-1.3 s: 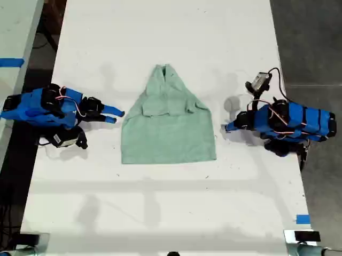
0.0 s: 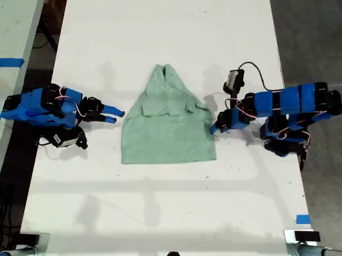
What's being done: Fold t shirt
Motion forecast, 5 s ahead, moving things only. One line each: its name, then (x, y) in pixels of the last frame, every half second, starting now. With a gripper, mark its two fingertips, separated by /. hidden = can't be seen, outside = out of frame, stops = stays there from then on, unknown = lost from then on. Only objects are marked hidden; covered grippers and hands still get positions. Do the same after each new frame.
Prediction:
robot's right gripper: (218, 129)/(224, 130) (207, 132)/(208, 132) (196, 124)/(196, 124) (175, 136)/(175, 136) (171, 138)/(180, 136) (208, 120)/(209, 120) (224, 133)/(225, 134) stops

